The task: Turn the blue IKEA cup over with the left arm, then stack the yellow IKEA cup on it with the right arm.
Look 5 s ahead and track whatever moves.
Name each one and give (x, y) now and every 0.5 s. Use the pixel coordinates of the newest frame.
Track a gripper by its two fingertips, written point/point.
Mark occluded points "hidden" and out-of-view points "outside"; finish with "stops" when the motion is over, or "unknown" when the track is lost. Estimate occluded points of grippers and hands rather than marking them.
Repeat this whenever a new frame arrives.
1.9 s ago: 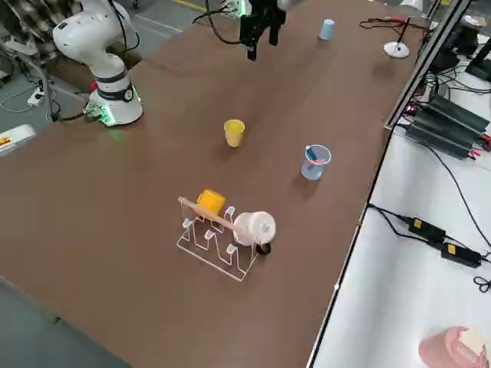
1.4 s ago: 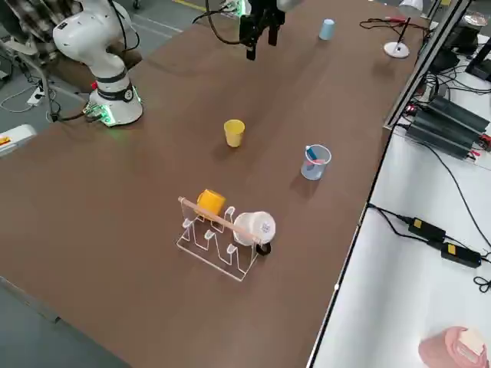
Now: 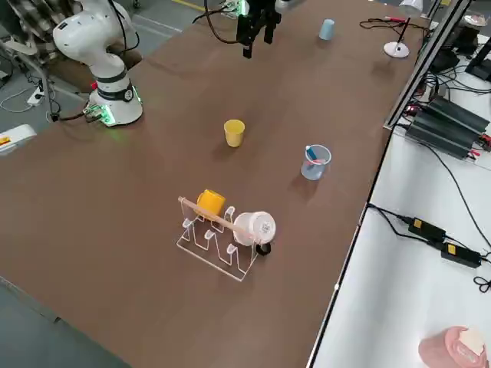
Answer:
robot's left gripper: outside outside outside outside outside outside outside outside/(348, 5) (330, 1)/(341, 12) (327, 9)/(339, 19) (325, 14)/(338, 22)

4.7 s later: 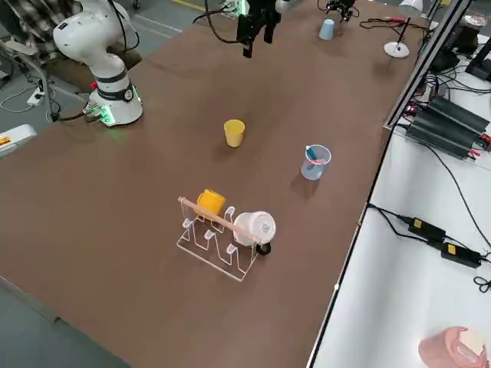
light blue plastic cup: (327, 29) (327, 29) (327, 29) (327, 29) (328, 30) (331, 30) (334, 28) (337, 27) (341, 20) (344, 13) (348, 6)
robot's left gripper: (326, 12)/(339, 21) (323, 17)/(336, 24) (322, 21)/(334, 29) (322, 27)/(334, 33) (322, 28)/(333, 35) (321, 30)/(333, 36) (322, 32)/(332, 37) (328, 28)/(338, 32) (334, 15)/(345, 18) (336, 12)/(347, 15) (339, 5)/(351, 8)

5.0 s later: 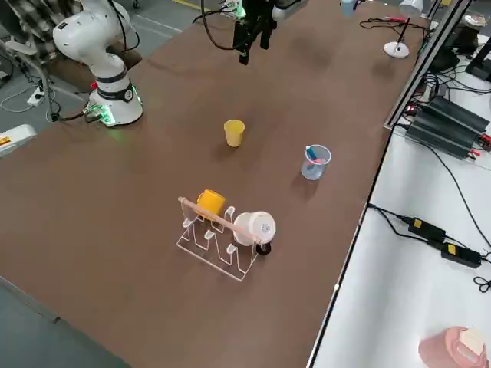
light blue plastic cup: (348, 6) (347, 8) (345, 10) (334, 23) (321, 38) (311, 50) (302, 58) (295, 64) (292, 66) (288, 68) (286, 70)
robot's left gripper: (339, 5)/(351, 8) (344, 1)/(358, 5) (338, 12)/(352, 13) (330, 20)/(343, 22) (318, 32)/(330, 35) (306, 50)/(316, 53) (299, 61)/(308, 64) (291, 60)/(298, 65) (289, 64)/(295, 69) stops

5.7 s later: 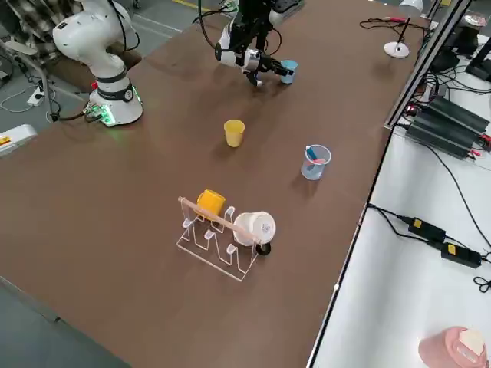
robot's left gripper: (285, 66)/(292, 72) (285, 61)/(294, 67) (300, 34)/(313, 35) outside outside outside outside outside outside outside outside
robot's right gripper: (241, 63)/(259, 49) (241, 63)/(259, 49) (241, 65)/(259, 51) (243, 69)/(261, 55) (244, 90)/(260, 75) (240, 109)/(254, 94) (234, 122)/(246, 107) (228, 131)/(239, 116) (228, 137)/(239, 122) (223, 139)/(235, 125) (225, 135)/(236, 121)

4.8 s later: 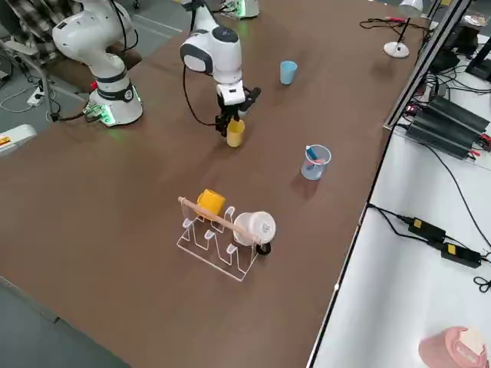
yellow plastic cup: (234, 133) (234, 133) (234, 133) (235, 133) (236, 134) (243, 127) (259, 108) (282, 78) (289, 62) (292, 55) (292, 54)
robot's right gripper: (225, 135)/(236, 121) (224, 136)/(236, 122) (225, 139)/(237, 125) (225, 142)/(236, 130) (231, 139)/(231, 138) (235, 134)/(235, 134) (252, 115)/(252, 114) (275, 82)/(276, 81) (286, 59)/(287, 58) (285, 58)/(286, 58) (281, 60)/(282, 60)

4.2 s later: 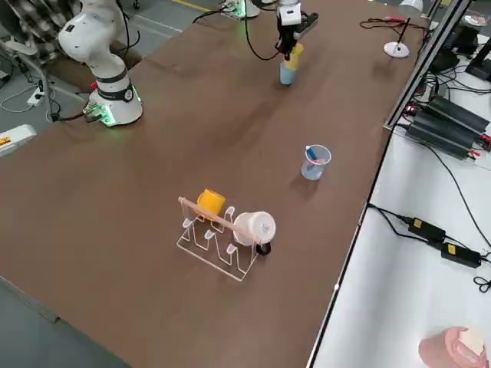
yellow plastic cup: (292, 55) (292, 55) (292, 54) (292, 54) (291, 54) (289, 54) (289, 63) (288, 67) (288, 68) (288, 69) hidden
robot's right gripper: (286, 59)/(287, 59) (283, 57)/(284, 57) (283, 59)/(284, 59) (285, 59)/(285, 58) (284, 57)/(285, 57) (283, 57)/(283, 56) (282, 60)/(282, 60) (279, 62)/(288, 57) (284, 62)/(299, 54) (290, 73)/(302, 62) (285, 108)/(295, 95)

